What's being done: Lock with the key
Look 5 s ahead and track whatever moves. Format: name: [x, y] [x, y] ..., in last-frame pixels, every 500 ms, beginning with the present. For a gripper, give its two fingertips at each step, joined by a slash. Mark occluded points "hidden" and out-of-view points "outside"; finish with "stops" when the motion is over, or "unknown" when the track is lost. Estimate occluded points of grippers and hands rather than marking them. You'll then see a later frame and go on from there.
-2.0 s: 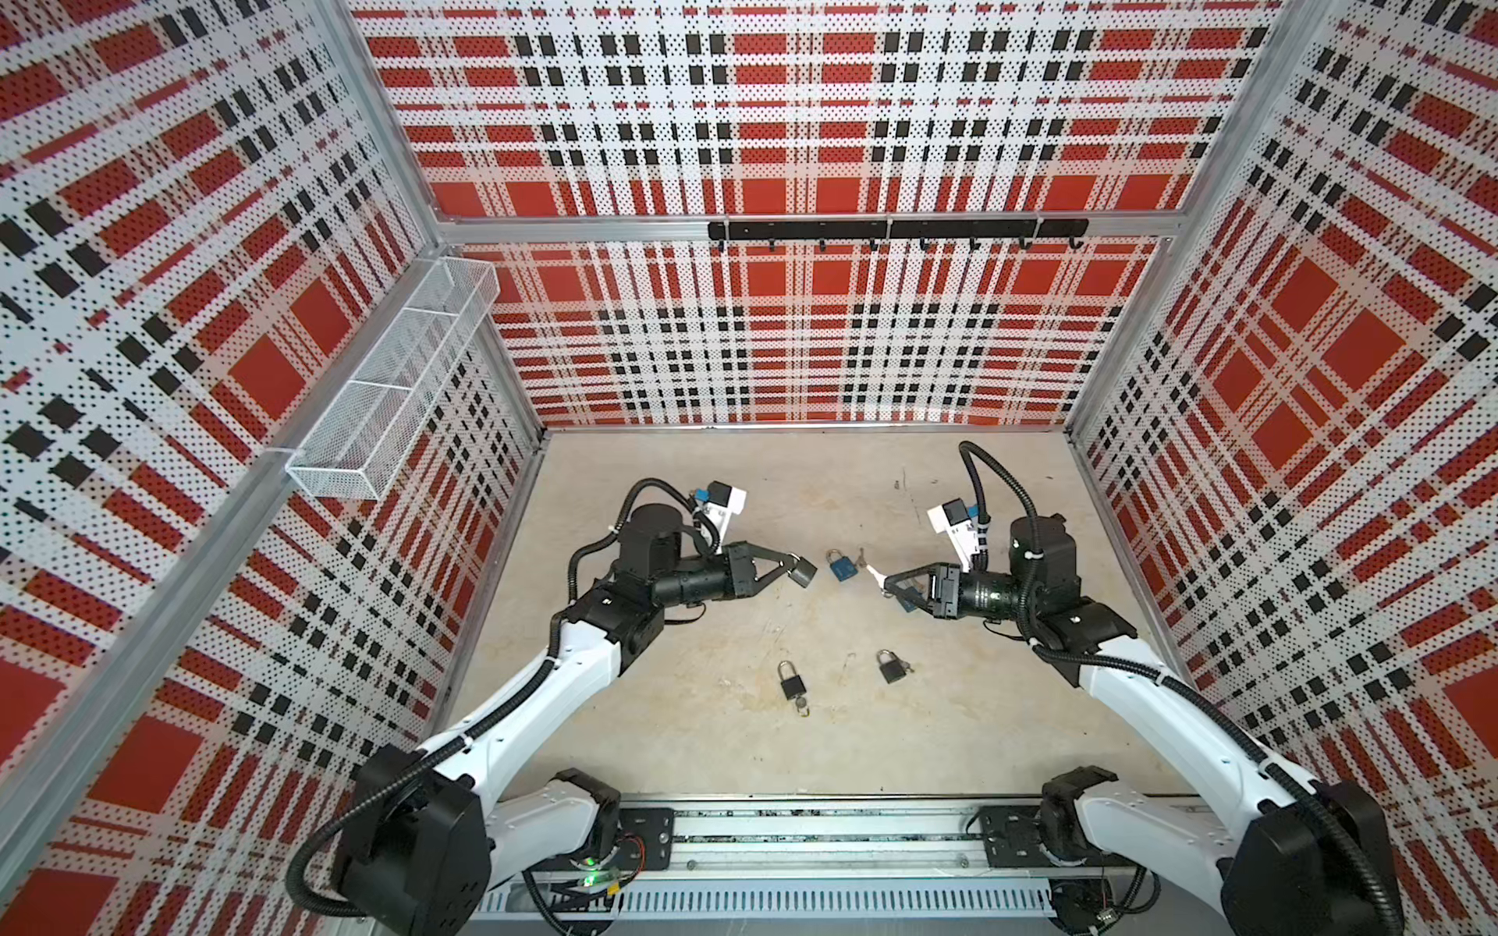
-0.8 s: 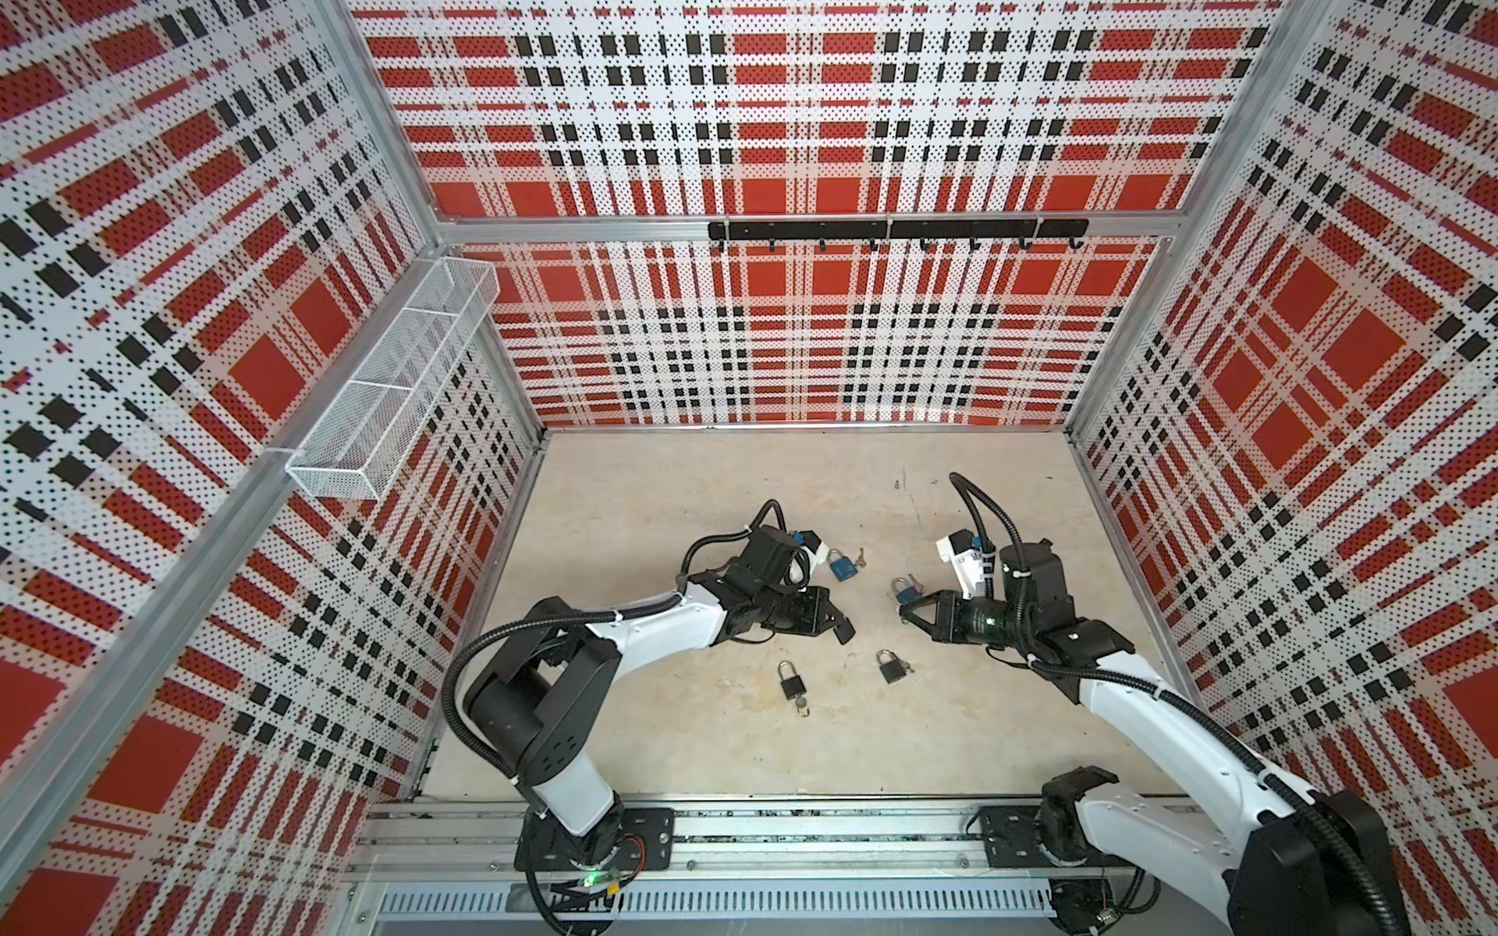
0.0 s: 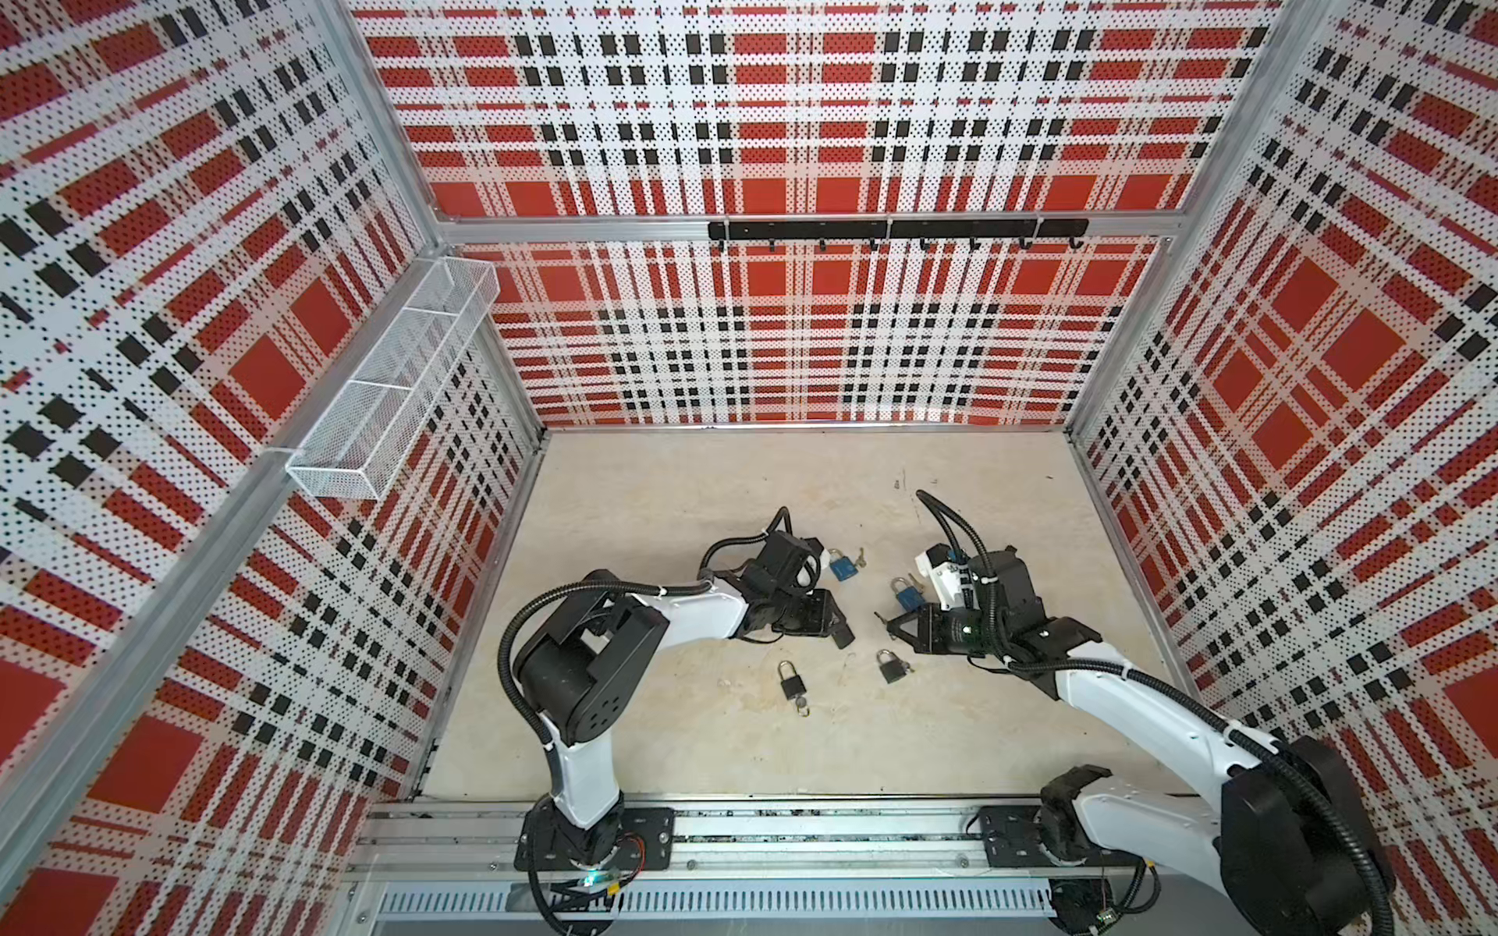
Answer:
black padlock: [791, 681] [791, 681] [791, 681] [791, 681] [791, 681] [791, 681] hidden hidden hidden hidden [805, 646]
robot's left gripper: [834, 623]/[845, 623] [821, 603]/[839, 603] [776, 581]/[795, 581] [762, 581]/[781, 580] [758, 581]/[777, 580] [744, 577]/[763, 574] [705, 585]/[725, 580] [689, 588]/[710, 582] stops
robot's right gripper: [889, 628]/[889, 628] [882, 627]/[883, 627] [863, 627]/[863, 627] [858, 626]/[858, 626] [855, 628]/[860, 628] [840, 622]/[852, 620] [782, 680]/[808, 667] [779, 686]/[804, 675] [785, 688]/[802, 680] [785, 687]/[800, 680] [799, 668]/[814, 662]

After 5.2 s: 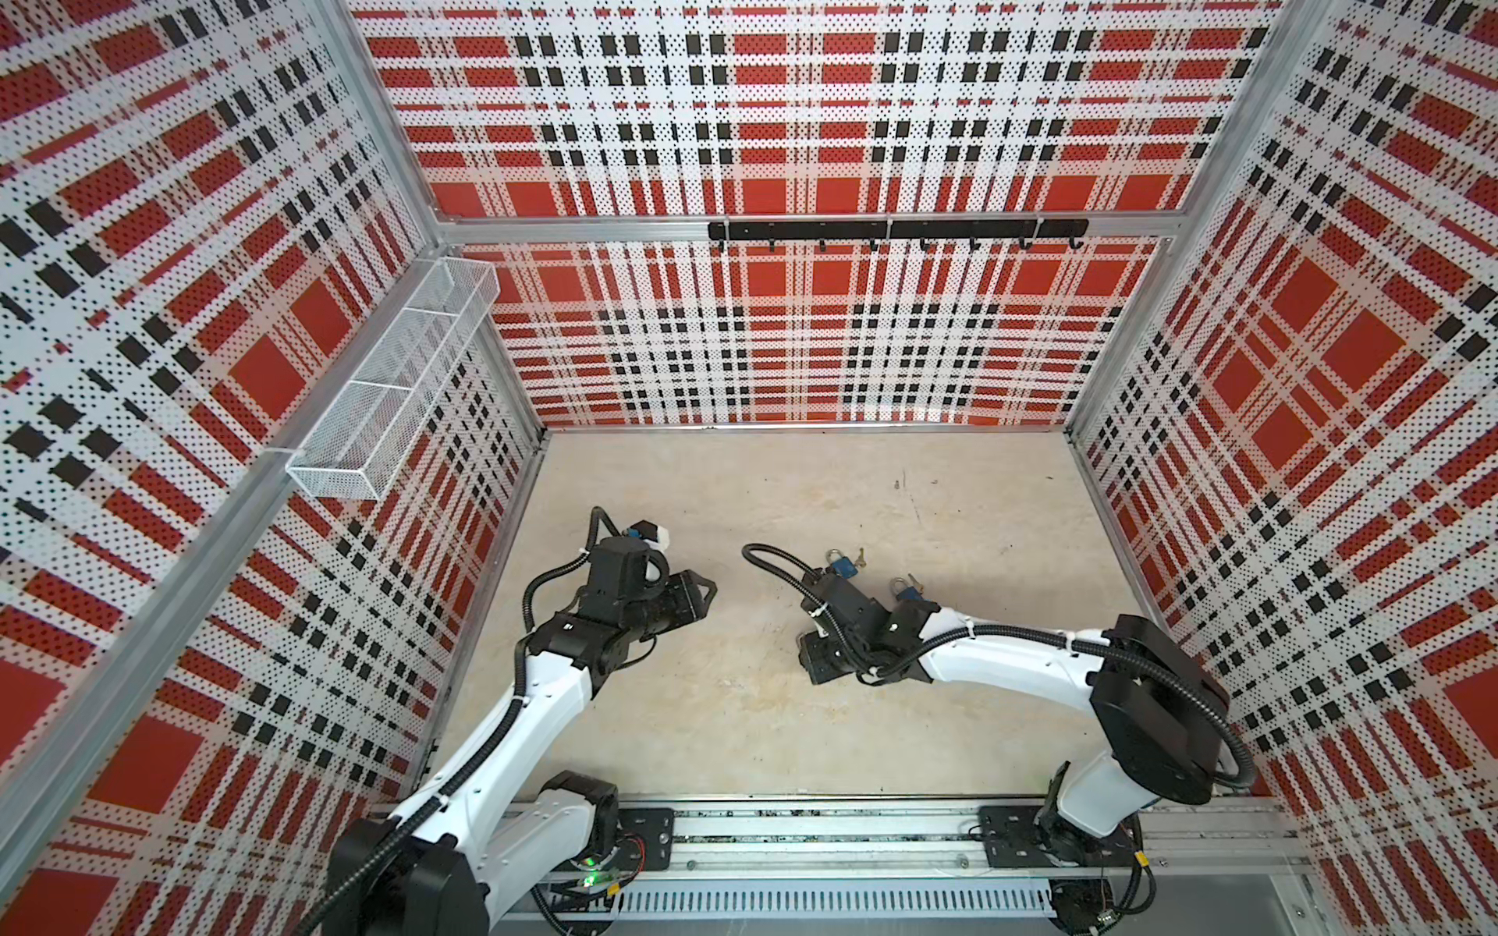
black padlock: [805, 646] [810, 625] [810, 622] [810, 622] [810, 622] [813, 612] [838, 550] [852, 524] [857, 534] stops
robot's left gripper: [695, 594]/[714, 587] [764, 603]/[779, 601] [790, 608]/[804, 606] [803, 606]/[811, 605] [808, 606]/[812, 606] [809, 594]/[811, 594] [824, 535]/[825, 534] [836, 510]/[836, 509] [842, 519]/[843, 518] stops
robot's right gripper: [803, 657]/[819, 652] [806, 637]/[821, 629] [806, 630]/[820, 622] [806, 630]/[821, 621] [807, 629]/[821, 621] [813, 617]/[840, 604] [861, 570]/[879, 563] [859, 558]/[876, 544] [866, 553]/[886, 537] [861, 546]/[875, 536] [861, 546]/[871, 538]

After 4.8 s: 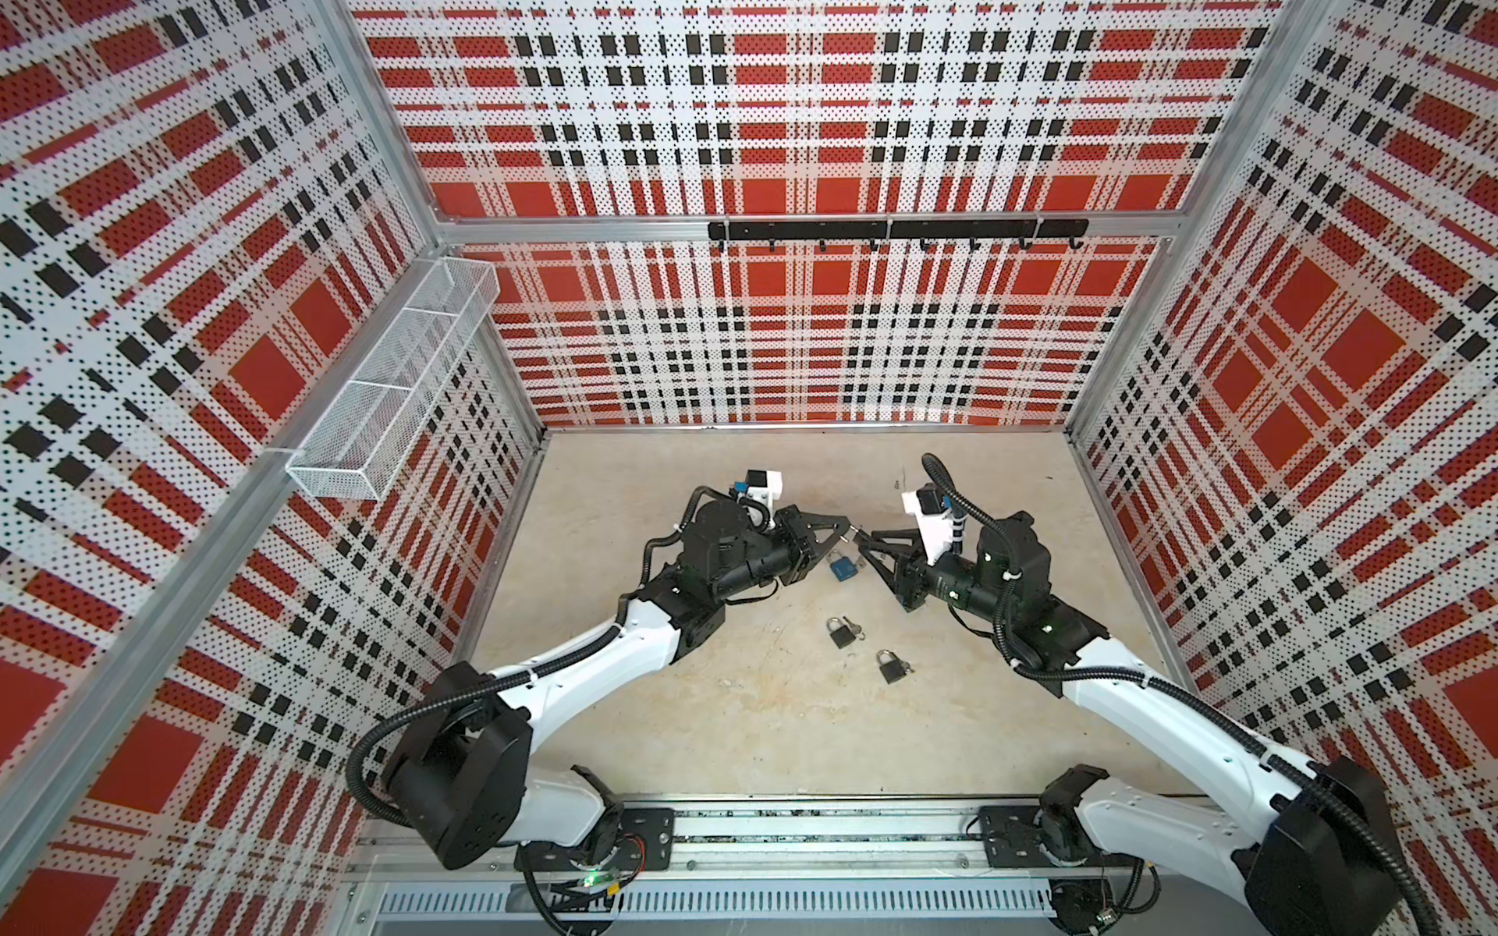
black padlock: [859, 536] [861, 536] [861, 537] [859, 545] [858, 564] [855, 576] stops
robot's left gripper: [846, 524]/[847, 523] [852, 524]/[852, 523] [852, 524]/[852, 523] [824, 523]/[831, 514] [817, 542]/[824, 540] [817, 557]/[824, 555] [824, 563]/[830, 561] [827, 564]/[834, 561] [830, 555]/[836, 553] [827, 562]/[833, 559] [819, 567]/[824, 565]
robot's right gripper: [861, 545]/[872, 537] [861, 543]/[870, 536] [862, 542]/[867, 539] [864, 545]/[868, 542] [858, 571]/[860, 569] stops

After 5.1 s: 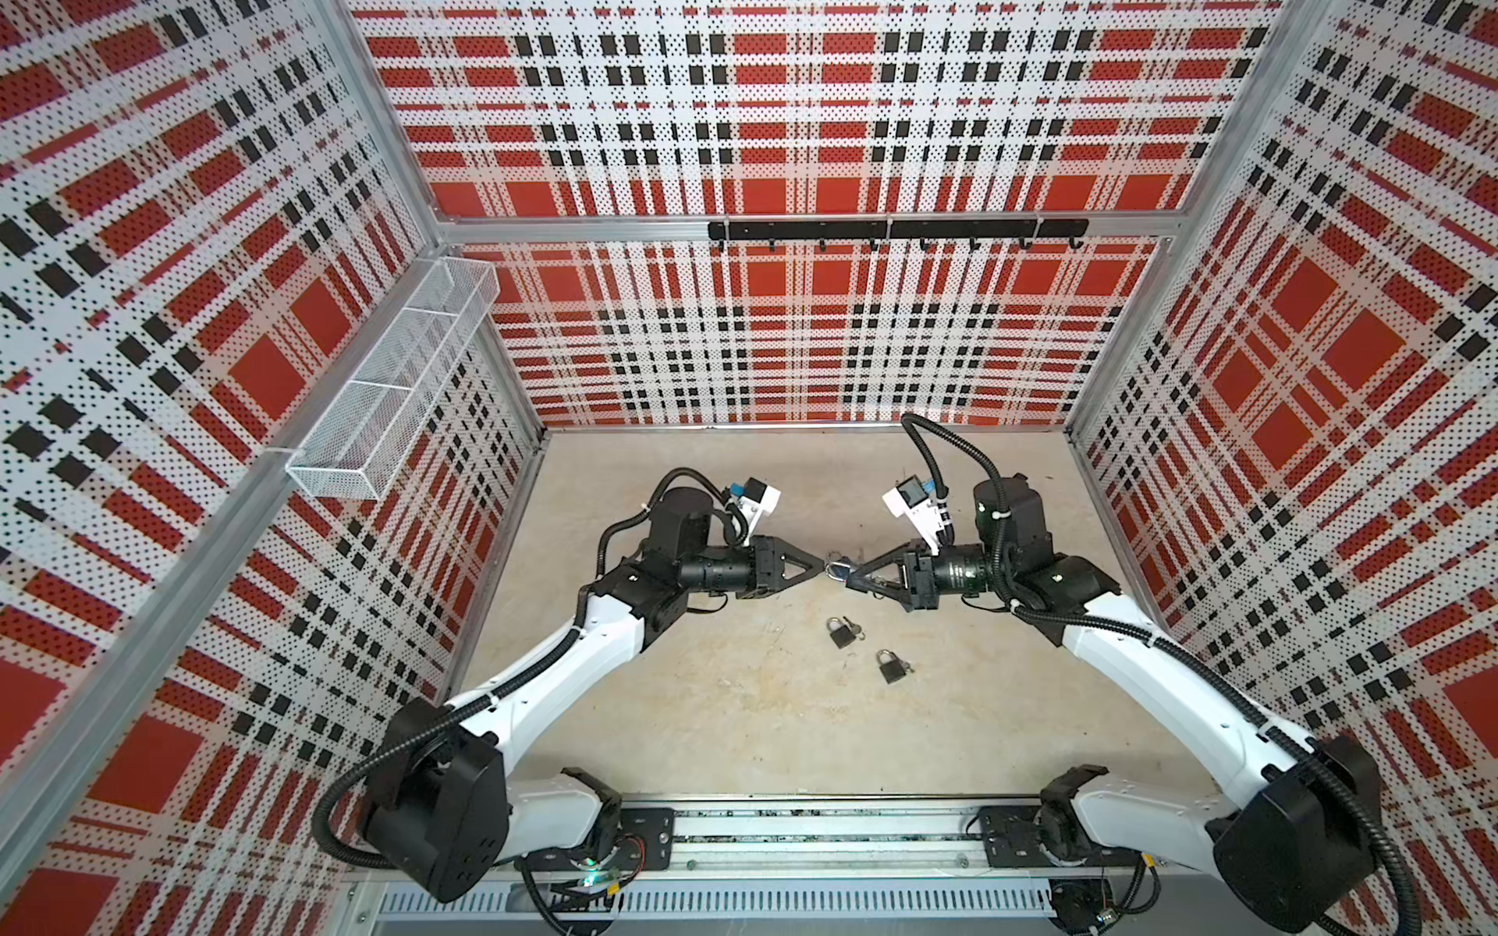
robot's left gripper: [815, 567]/[821, 565] [812, 565]/[820, 564] [822, 569]/[829, 569] [824, 565]/[830, 564] [827, 564]/[828, 564] [829, 565]/[829, 565] [834, 563]/[835, 563] [838, 568]/[839, 568] [845, 571]/[846, 571] [833, 567]/[836, 566] [835, 558]/[837, 557]

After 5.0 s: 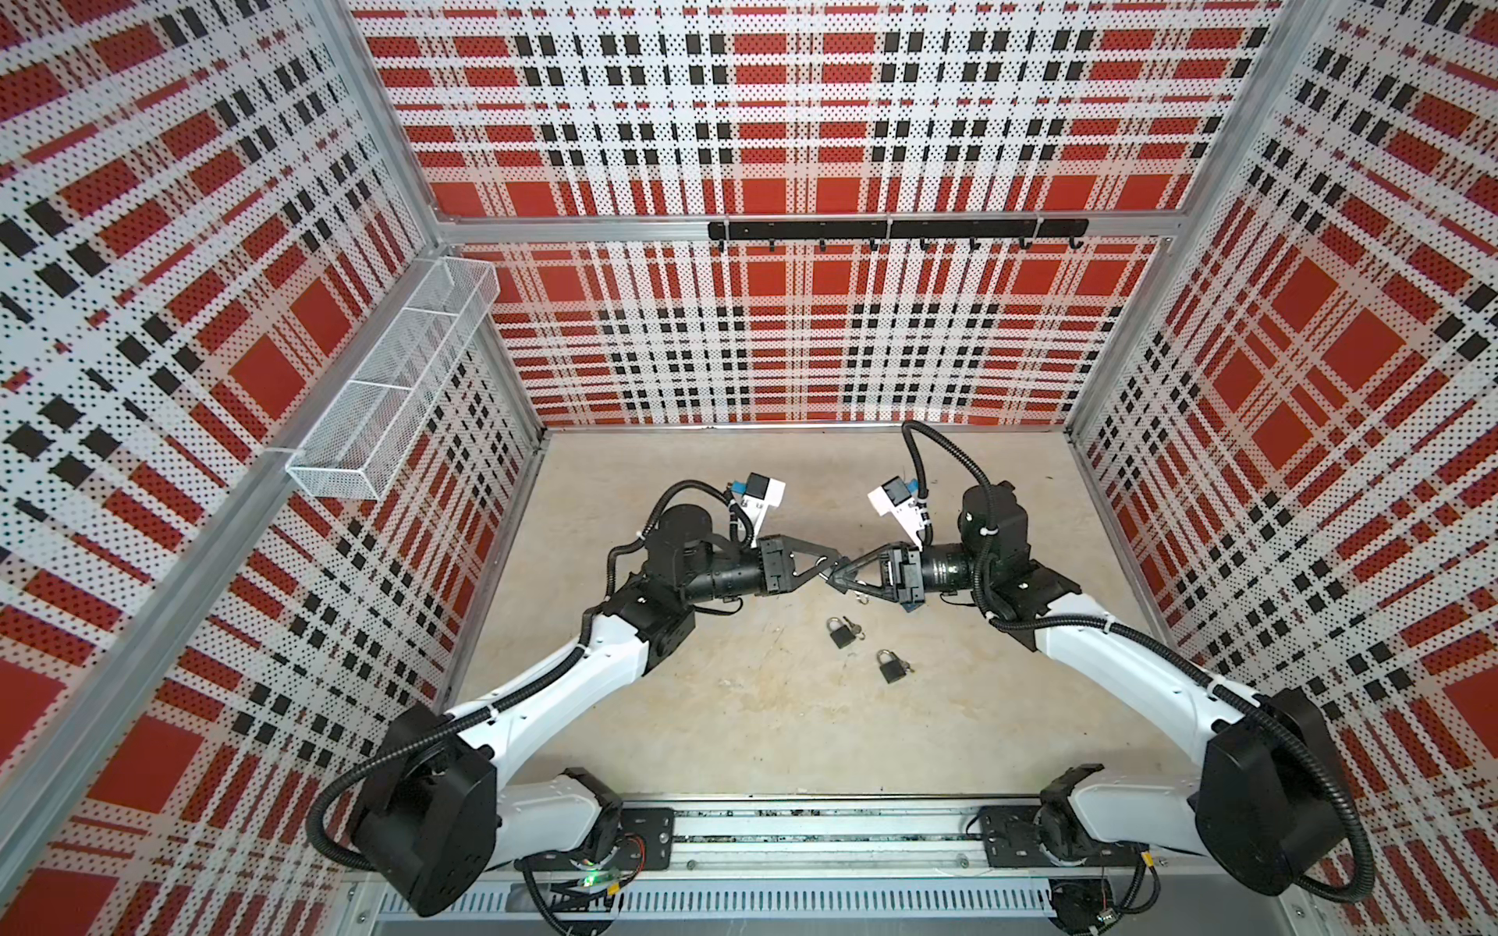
black padlock: [838, 576] [833, 578] [833, 576] [833, 567] [827, 553] [824, 548] [821, 548] [812, 570] [801, 603] [791, 636] [791, 665]
small silver key: [861, 594] [857, 597] [857, 594] [857, 584] [850, 569] [847, 564] [844, 564] [848, 566] [856, 568] stops
robot's left gripper: [835, 558]/[837, 557] [828, 566]/[832, 565] [826, 564]/[827, 564] [825, 556]/[826, 556] [817, 539]/[818, 539] [812, 533]/[813, 533] [809, 533]/[809, 533] [783, 516]/[784, 516] [772, 539]/[773, 538] [785, 625]/[787, 625] [788, 654]/[790, 654]
robot's right gripper: [834, 579]/[834, 578] [830, 580]/[831, 579] [830, 578]/[830, 577] [829, 570]/[829, 569] [838, 558]/[837, 557] [839, 560]/[839, 559] [838, 559]/[838, 559] [838, 564]/[838, 564] [854, 571]/[854, 571] [868, 574]/[869, 574] [868, 574]/[869, 574]

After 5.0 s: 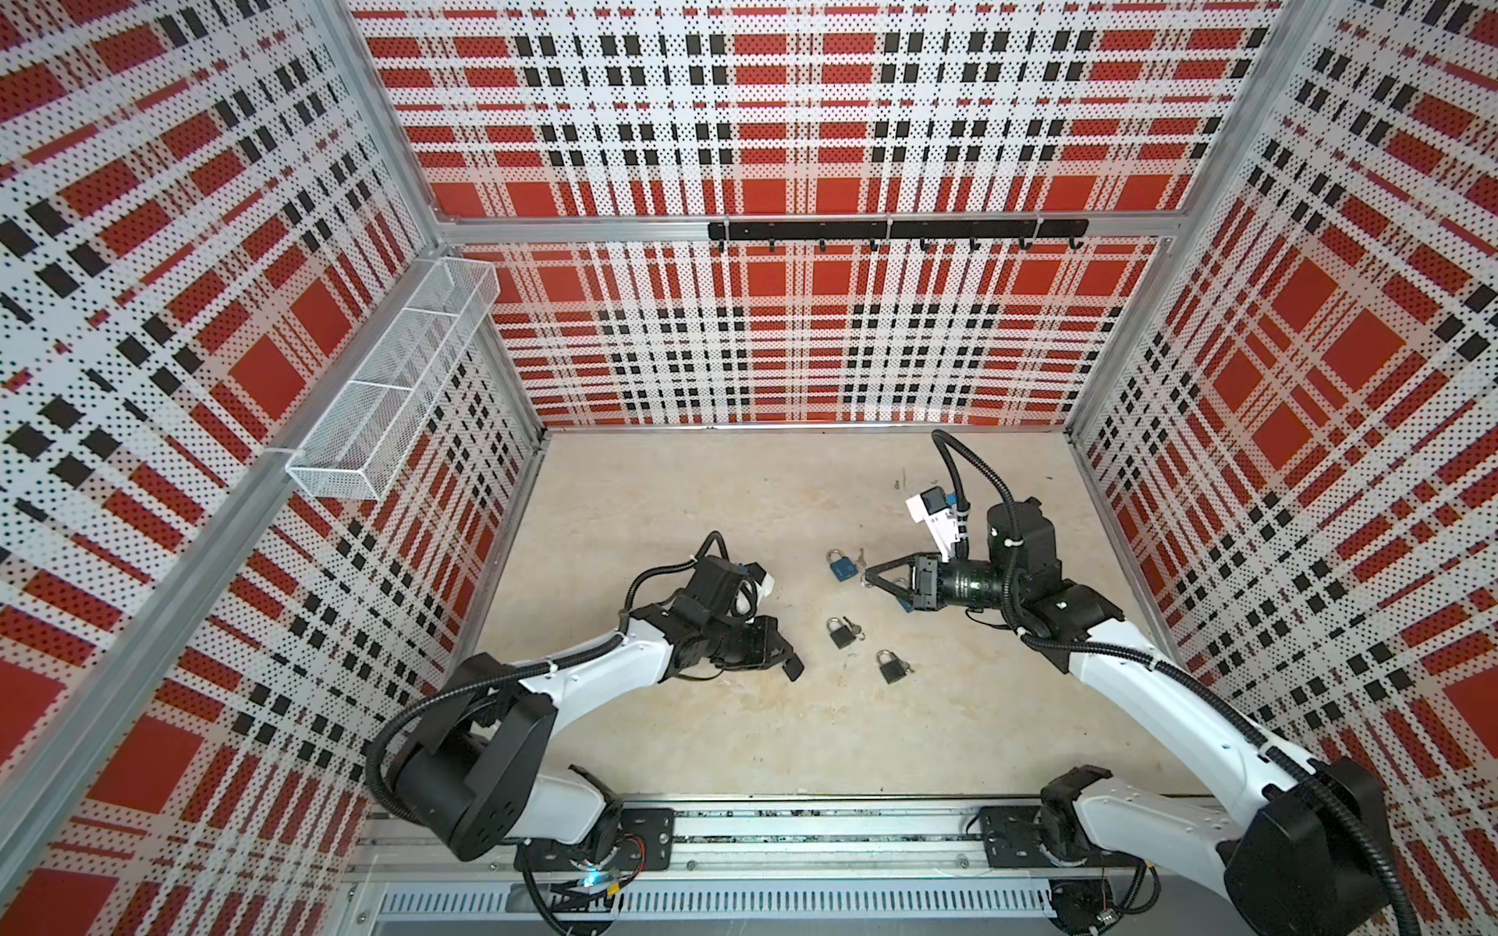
small silver key: [864, 571] [864, 571] [848, 601] [832, 632] [817, 662] stops
robot's left gripper: [789, 653]/[790, 652] [792, 664]/[794, 664] [780, 652]/[796, 652] [748, 608]/[768, 608] [724, 606]/[742, 603] [720, 606]/[738, 602] [719, 609]/[736, 604] [718, 609]/[735, 604] [709, 601]/[728, 596] [664, 533]/[720, 526] [620, 512]/[681, 504]
robot's right gripper: [868, 574]/[869, 574] [867, 573]/[867, 573] [867, 574]/[867, 574] [852, 612]/[852, 612] [819, 670]/[820, 670] [809, 665]/[809, 665] [810, 666]/[811, 666] [809, 667]/[817, 667] [811, 626]/[825, 623] [905, 524]/[959, 525] [991, 529]/[1054, 539]

